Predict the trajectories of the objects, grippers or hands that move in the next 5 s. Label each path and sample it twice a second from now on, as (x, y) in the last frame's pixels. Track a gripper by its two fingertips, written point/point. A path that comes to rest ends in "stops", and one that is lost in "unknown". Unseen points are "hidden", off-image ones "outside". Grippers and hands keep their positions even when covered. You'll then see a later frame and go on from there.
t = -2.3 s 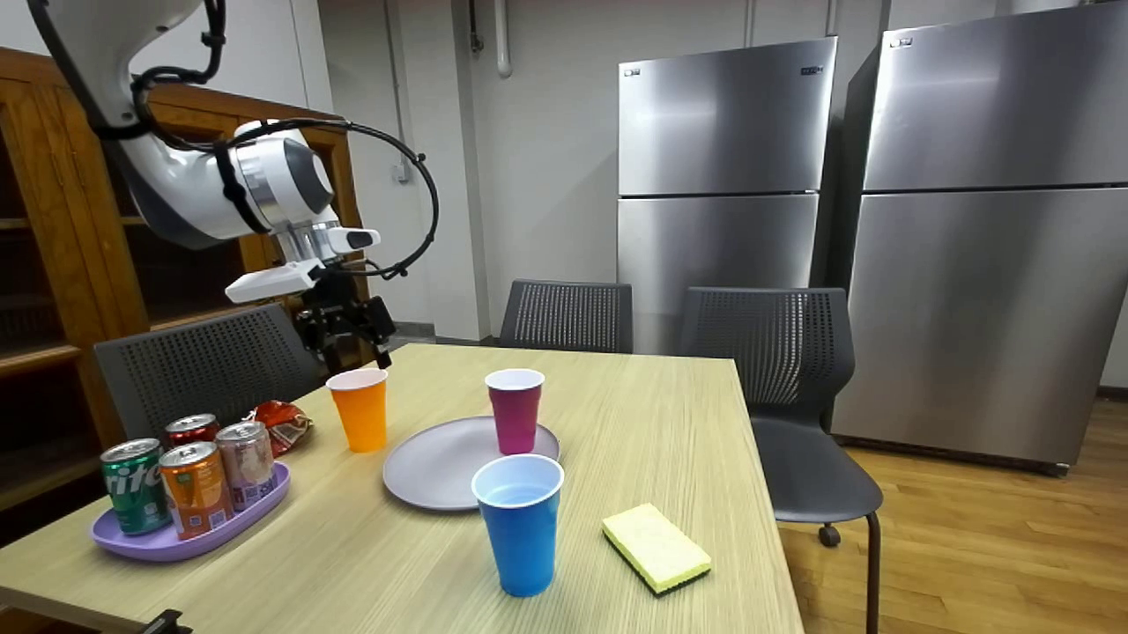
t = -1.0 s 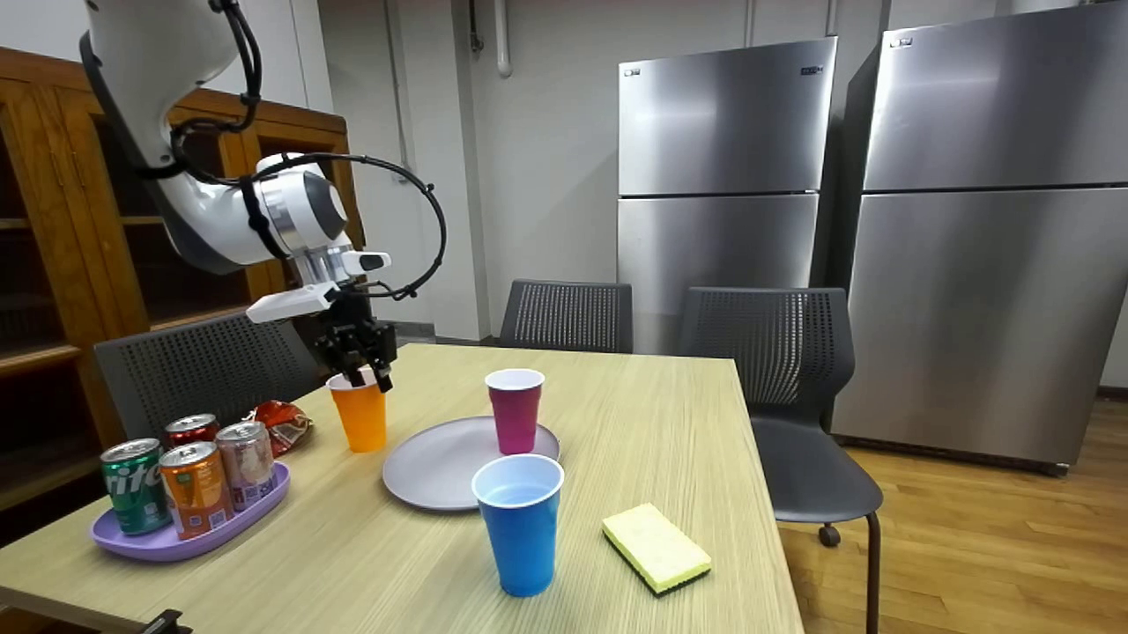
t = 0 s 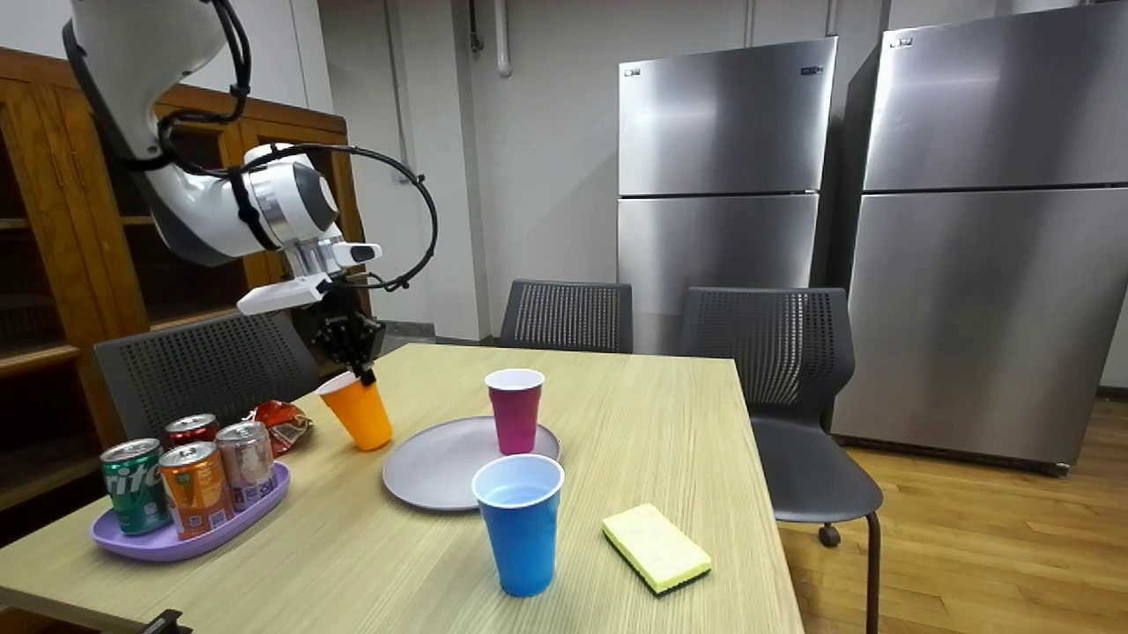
orange plastic cup: (358, 409) (366, 397) (387, 392) (391, 411) (393, 417) (402, 416) (413, 414) (423, 417) stops
gripper: (370, 383)/(368, 383) (376, 371)/(374, 371) (398, 361)/(395, 361) (403, 382)/(401, 382) (406, 389)/(404, 388) (416, 392)/(414, 391) (429, 391)/(426, 390) (439, 394)/(437, 394) (452, 392)/(435, 386) (470, 372)/(427, 359) (484, 351)/(435, 339)

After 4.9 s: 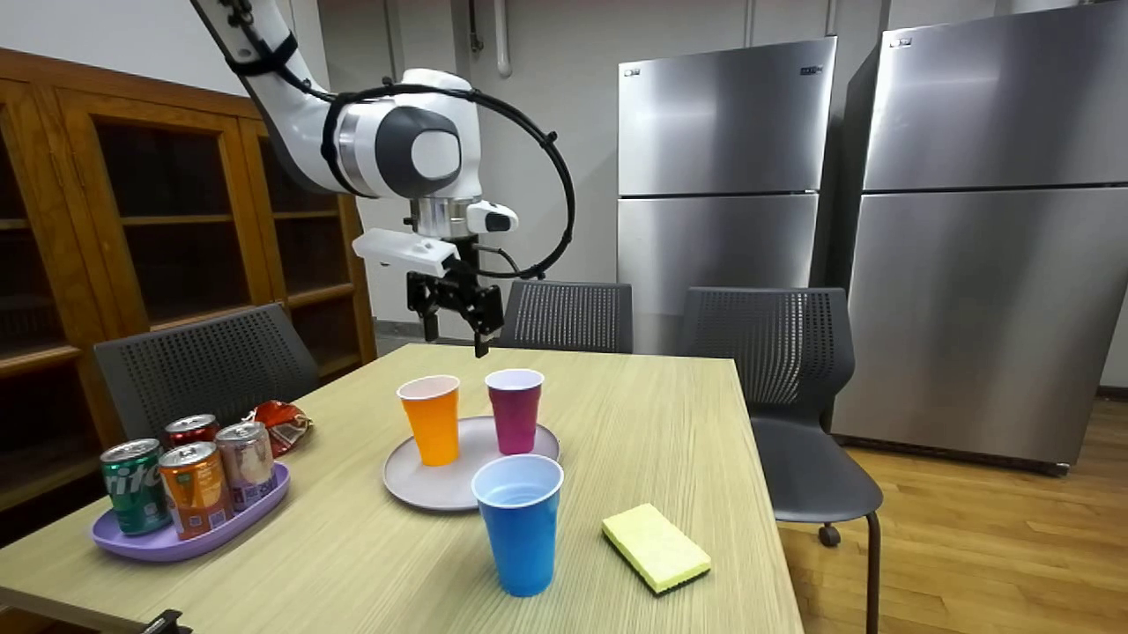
blue plastic cup: (520, 521) (520, 521) (520, 521) (520, 521) (520, 521) (520, 521) (520, 521) (520, 521) (521, 516) (518, 498) (502, 459)
gripper: (482, 354)/(433, 341) (486, 356)/(433, 344) (490, 382)/(430, 372) (494, 418)/(432, 406) (498, 435)/(438, 421) (503, 457)/(446, 443) (514, 477)/(459, 462) (516, 490)/(474, 479) (503, 491)/(494, 489) (497, 485)/(496, 485) (484, 445)/(483, 445)

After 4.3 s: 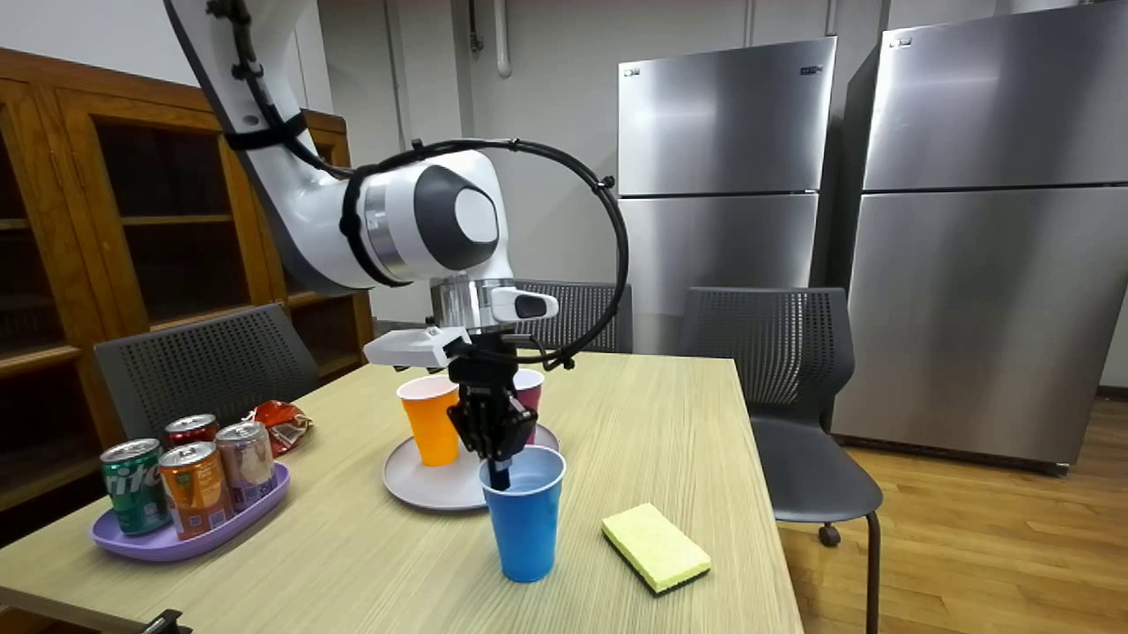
blue plastic cup: (524, 511) (508, 472) (492, 433) (478, 412) (481, 410) (482, 422) (482, 434) stops
gripper: (500, 490)/(499, 490) (489, 460)/(488, 459) (468, 419)/(467, 419) (453, 399)/(451, 399) (457, 400)/(456, 400) (456, 412)/(455, 412) (460, 423)/(459, 423) (470, 419)/(449, 420) (485, 397)/(437, 401) (477, 364)/(426, 368) (449, 337)/(397, 342)

